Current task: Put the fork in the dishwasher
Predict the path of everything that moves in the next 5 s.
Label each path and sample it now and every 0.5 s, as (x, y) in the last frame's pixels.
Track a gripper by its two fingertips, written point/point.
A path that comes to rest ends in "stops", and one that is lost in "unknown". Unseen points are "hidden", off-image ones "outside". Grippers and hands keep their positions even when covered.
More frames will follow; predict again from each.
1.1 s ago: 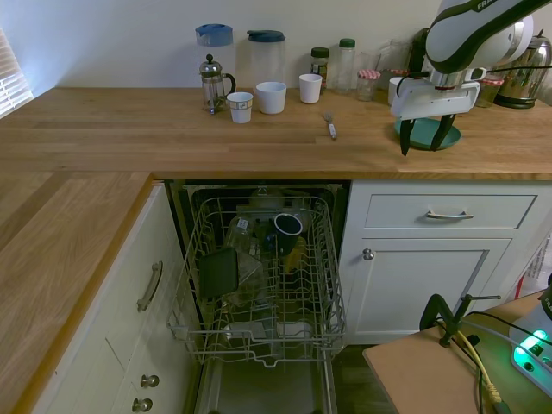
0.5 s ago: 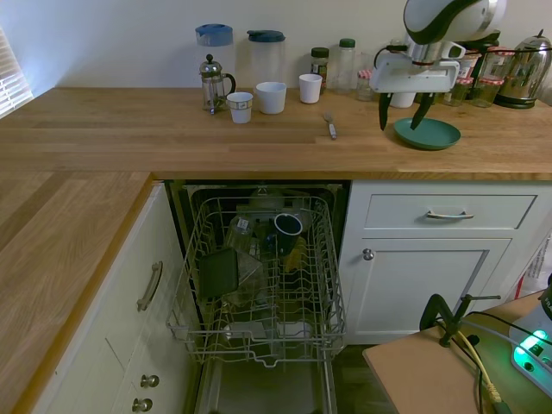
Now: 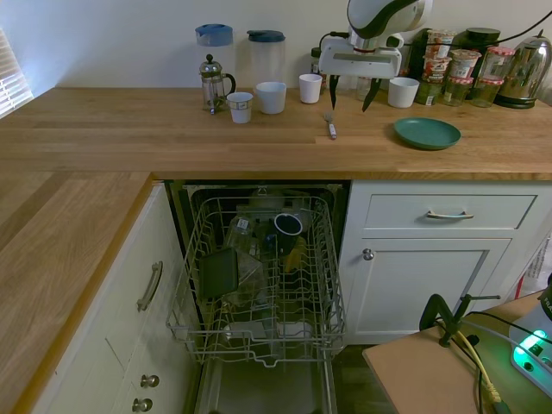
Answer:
fork with white handle: (330, 126) (330, 126) (330, 126) (330, 126) (330, 126) (331, 126) (331, 125) (334, 116) (337, 119) (332, 130) (316, 160)
robot gripper: (334, 110)/(363, 111) (328, 111)/(357, 115) (325, 116)/(353, 119) (323, 122)/(350, 125) (324, 126)/(346, 129) (327, 126)/(338, 128) (329, 124)/(333, 126) (332, 116)/(337, 118) (335, 120)/(340, 121) (330, 131)/(335, 132) (313, 160)/(320, 161)

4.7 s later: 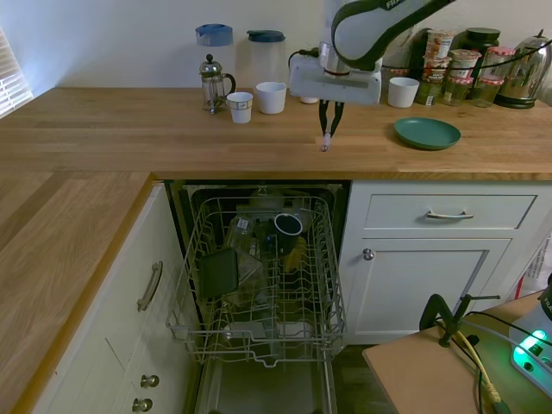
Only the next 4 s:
fork with white handle: (327, 135) (306, 182) (303, 215) (301, 247) (298, 275) (294, 289) (293, 293) (290, 299) (285, 305)
robot gripper: (324, 135)/(330, 136) (302, 182)/(310, 182) (299, 214)/(307, 214) (298, 245)/(305, 245) (295, 273)/(302, 273) (290, 288)/(297, 288) (287, 293)/(298, 292) (286, 281)/(307, 280) (285, 266)/(317, 265)

